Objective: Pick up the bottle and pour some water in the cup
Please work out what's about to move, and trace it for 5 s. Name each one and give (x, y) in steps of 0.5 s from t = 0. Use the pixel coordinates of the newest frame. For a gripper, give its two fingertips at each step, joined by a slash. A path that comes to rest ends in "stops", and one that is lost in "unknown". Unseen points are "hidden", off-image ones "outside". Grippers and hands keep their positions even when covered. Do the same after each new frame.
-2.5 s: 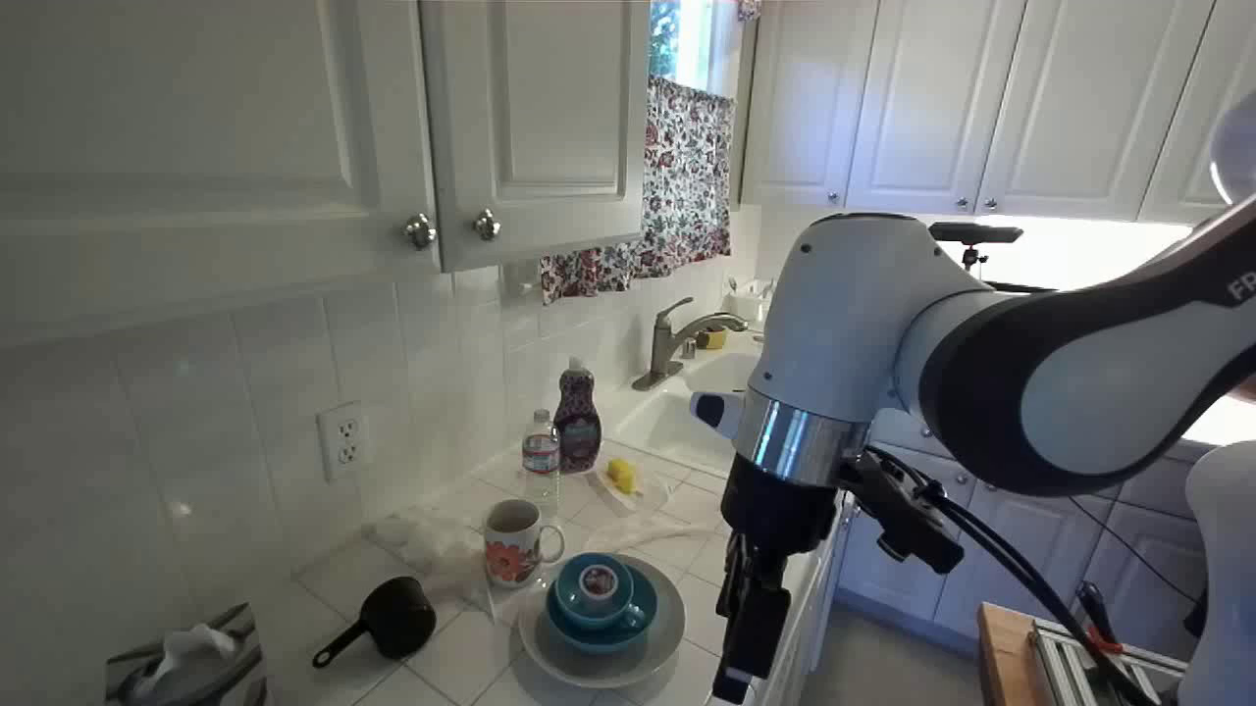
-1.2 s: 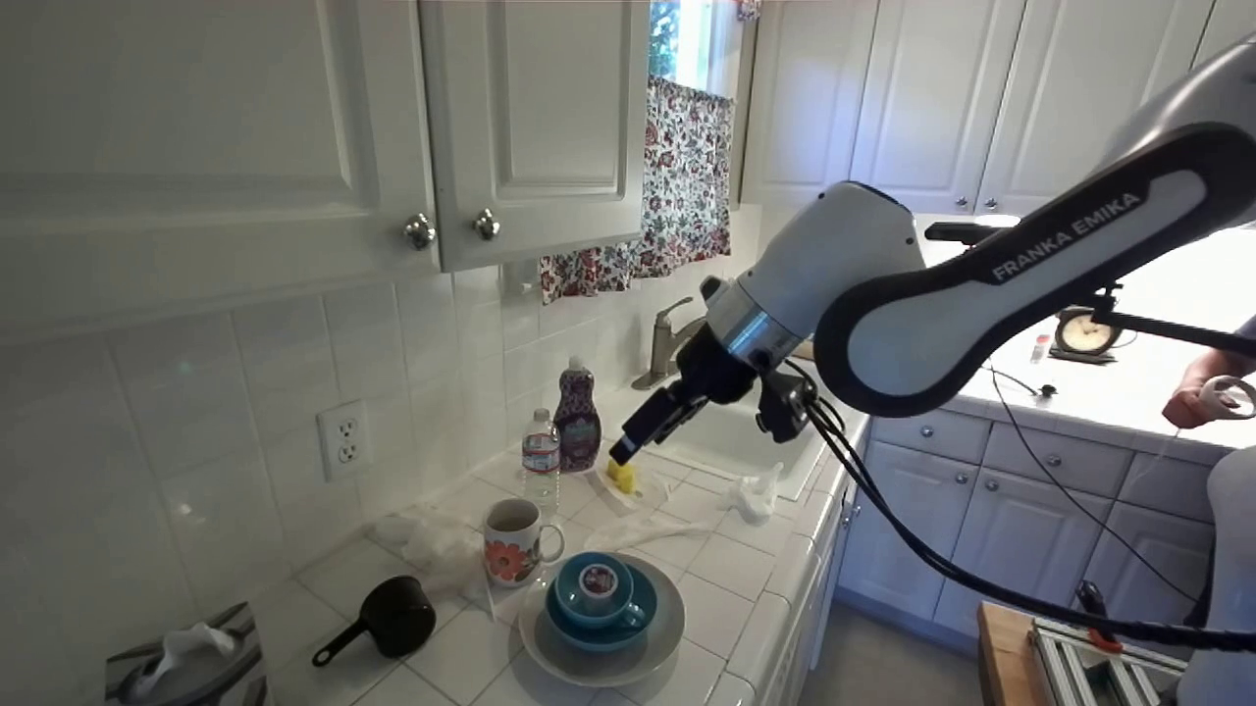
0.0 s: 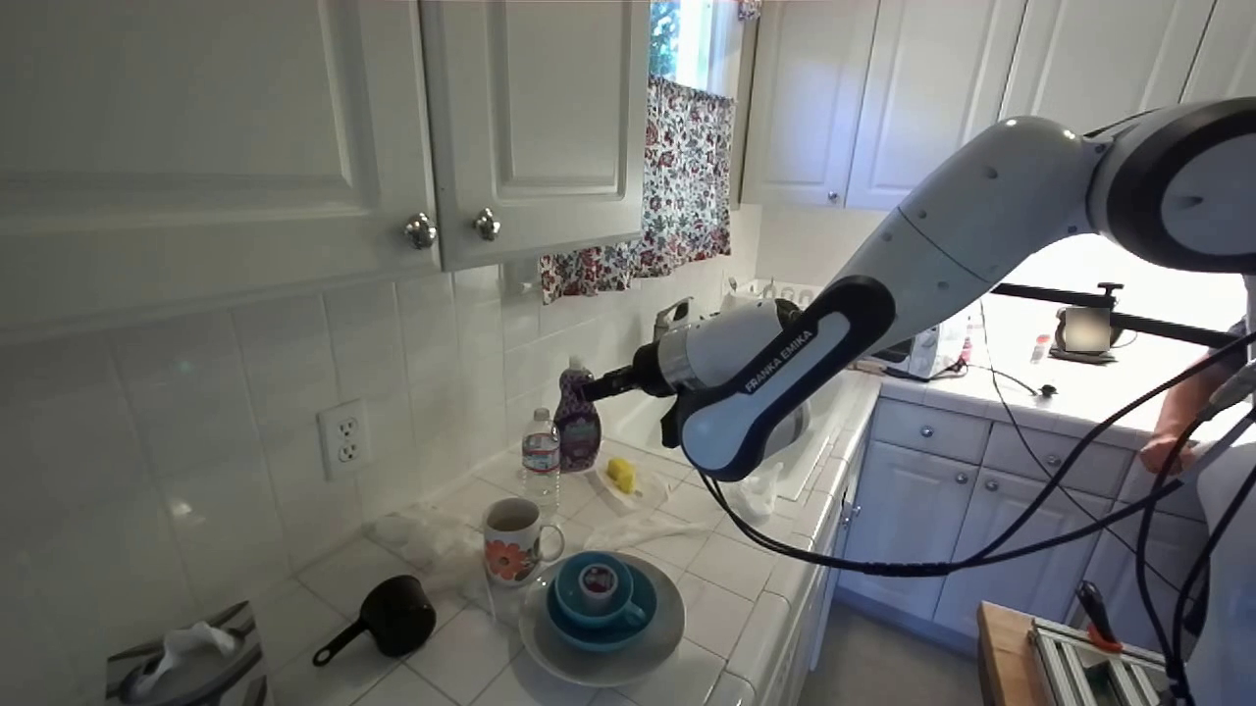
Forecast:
gripper: (614, 381)/(577, 395) (582, 386)/(542, 404) (591, 390)/(550, 403) (591, 394)/(550, 406) (583, 395)/(541, 409) (566, 401)/(524, 415) (548, 407)/(506, 424) (546, 405)/(507, 422) (552, 408)/(519, 421) (547, 411)/(520, 422) (541, 411)/(523, 418)

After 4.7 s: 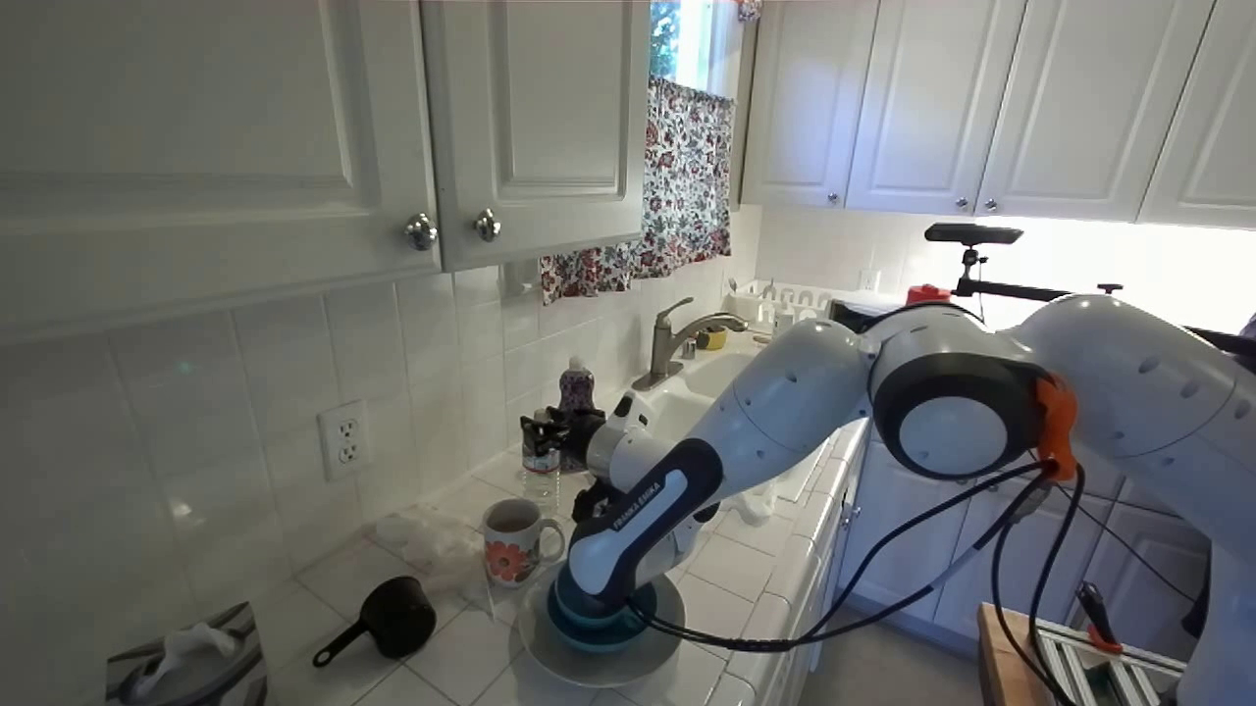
clear plastic water bottle: (542, 467) (540, 465) (540, 460) (551, 448) (580, 438) (597, 436) (593, 451) (589, 462) (585, 465) (580, 459) (579, 454)
gripper: (545, 411)/(520, 421) (540, 411)/(525, 416) (540, 405)/(526, 411) (554, 384)/(539, 389) (587, 357)/(573, 364) (573, 390)/(560, 401) (567, 400)/(555, 412) (552, 411)/(541, 426) (543, 424)/(535, 442) (517, 437)/(515, 457) (514, 445)/(515, 466)

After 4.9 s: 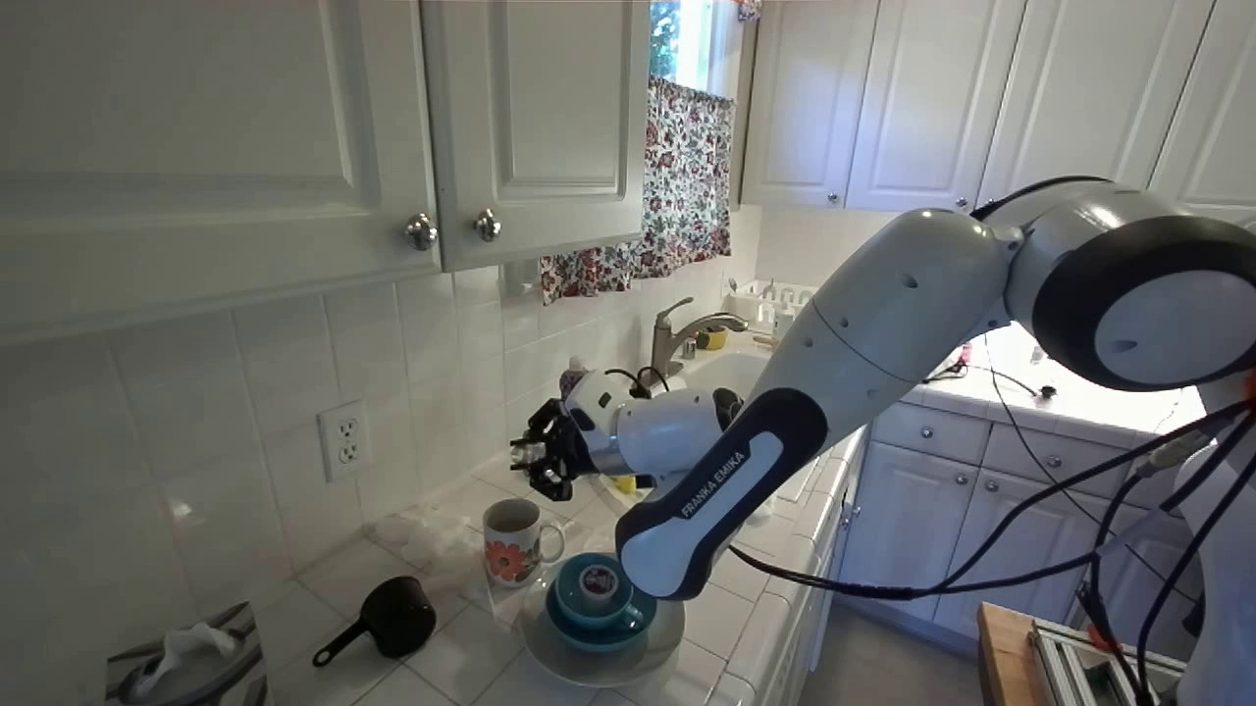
clear plastic water bottle: (579, 455) (579, 451) (577, 453) (576, 445) (576, 439) (570, 434) (562, 429) (560, 423) stops
gripper: (513, 446)/(513, 466) (517, 449)/(520, 469) (516, 466)/(523, 485) (514, 465)/(523, 483) (518, 465)/(529, 481) (521, 467)/(534, 482) (514, 469)/(528, 483) (521, 459)/(534, 473) (526, 457)/(540, 470) (523, 455)/(537, 467) (515, 442)/(526, 458)

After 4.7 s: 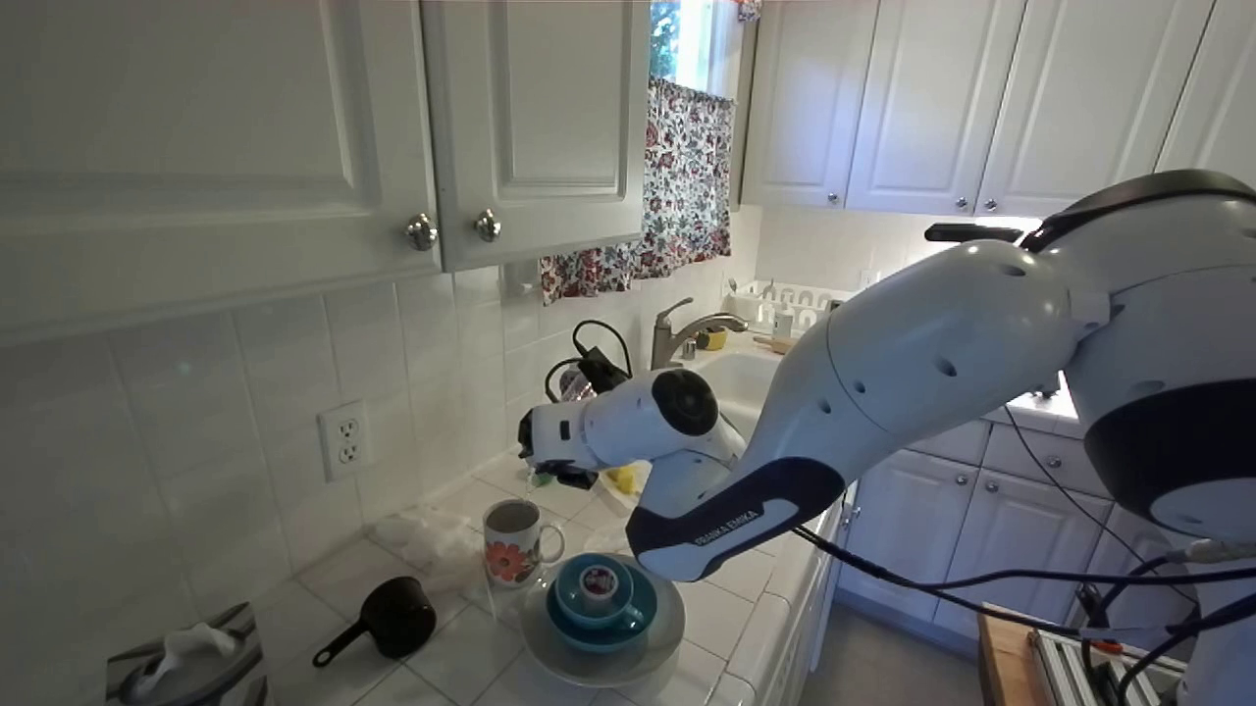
clear plastic water bottle: (565, 418) (572, 423) (578, 427) (582, 423) (581, 420) (568, 421) (543, 424) (533, 429) (538, 439) (546, 454) (553, 463)
gripper: (522, 453)/(535, 466) (513, 434)/(522, 452) (520, 413)/(522, 432) (535, 387)/(530, 405) (546, 362)/(535, 376) (555, 354)/(539, 362) (545, 361)/(529, 363) (547, 376)/(531, 376) (548, 381)/(532, 382) (550, 400)/(535, 403) (553, 402)/(531, 408)

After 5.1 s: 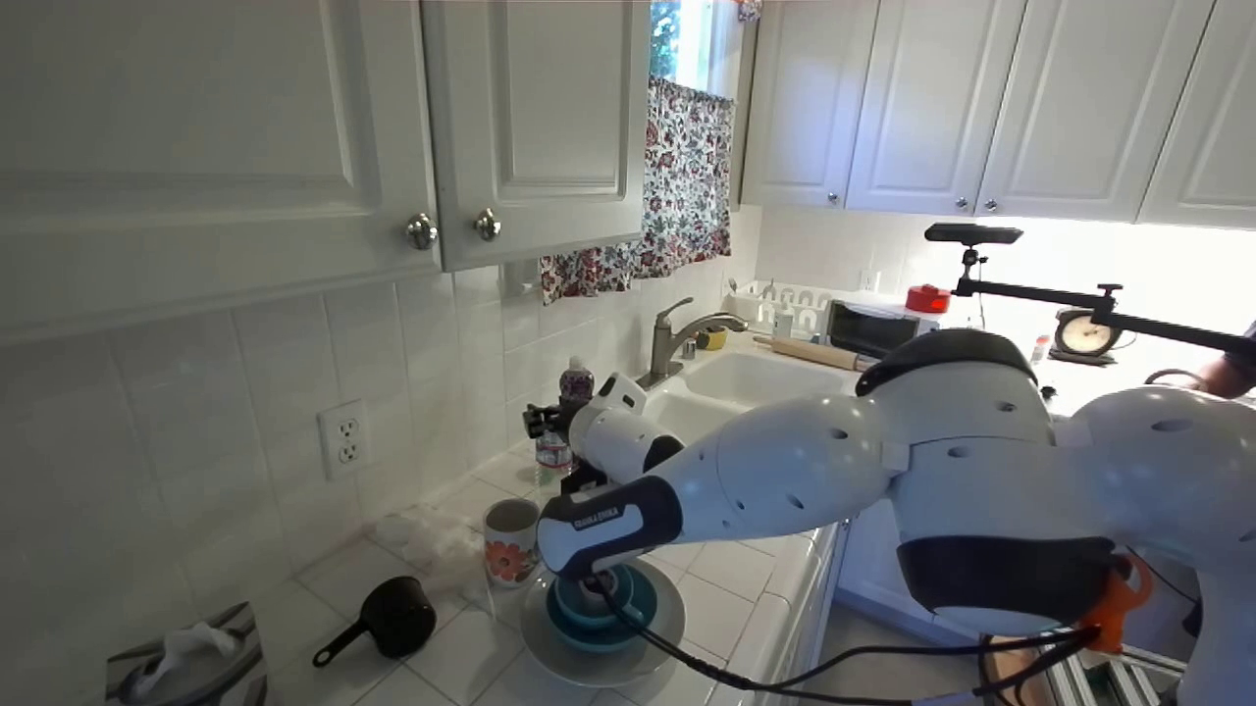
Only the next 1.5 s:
gripper: (556, 400)/(528, 408) (560, 384)/(513, 398) (521, 360)/(470, 380) (516, 363)/(465, 384)

